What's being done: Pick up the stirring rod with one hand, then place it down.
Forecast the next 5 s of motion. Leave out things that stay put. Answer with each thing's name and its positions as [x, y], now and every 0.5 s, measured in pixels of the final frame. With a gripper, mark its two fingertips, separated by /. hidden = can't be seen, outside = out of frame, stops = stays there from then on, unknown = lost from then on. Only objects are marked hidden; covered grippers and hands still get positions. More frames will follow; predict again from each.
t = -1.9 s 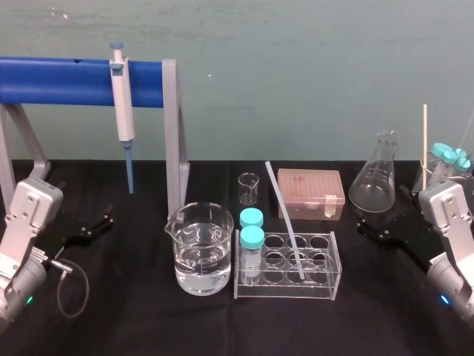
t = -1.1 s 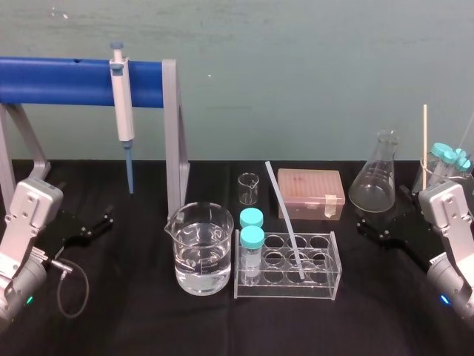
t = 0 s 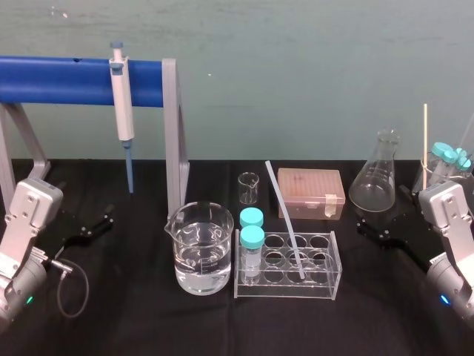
white stirring rod: [285, 220] [285, 220] [285, 220] [285, 220] [285, 220] [285, 220] [285, 220] [286, 220] [290, 216] [296, 204] [327, 176]
robot's right gripper: [356, 211]/[397, 190] [356, 201]/[397, 181] [312, 173]/[346, 164] [267, 179]/[298, 168] [255, 189]/[286, 175] [255, 193]/[286, 179] [257, 192]/[284, 179] [265, 188]/[278, 182] [272, 187]/[275, 185] [273, 177]/[276, 176] [280, 166]/[283, 164]

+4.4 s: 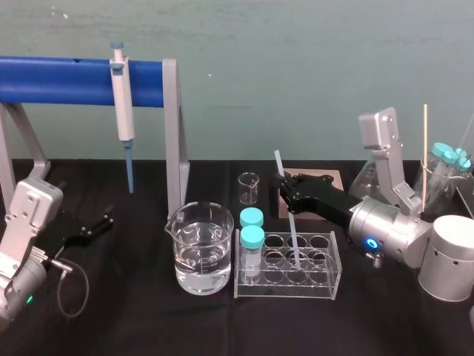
white stirring rod: [290, 209] [321, 182] [353, 154] [384, 127] [394, 130] [388, 132] [384, 133] [381, 135] [378, 136] [376, 137] [371, 141]
robot's right gripper: [273, 179]/[276, 177] [278, 169]/[281, 167] [302, 128]/[305, 126] [379, 93]/[383, 91] [389, 96]/[393, 94] [382, 98]/[386, 97] [374, 101]/[378, 99] [371, 102]/[375, 101] [369, 103]/[373, 101] [368, 104]/[372, 102] [365, 106]/[369, 104]

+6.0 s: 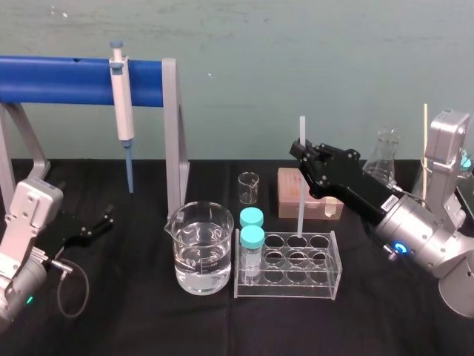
white stirring rod: [302, 177] [297, 182] [297, 191] [298, 200] [298, 207] [297, 213] [293, 215] [289, 218] stops
robot's right gripper: [291, 145]/[294, 143] [284, 153]/[287, 151] [285, 160]/[288, 158] [286, 171]/[289, 169] [287, 178]/[289, 176] [287, 184]/[290, 182] [286, 186]/[290, 184] [277, 187]/[294, 177] [270, 192]/[301, 174] [299, 169]/[336, 155] [346, 187]/[387, 184]

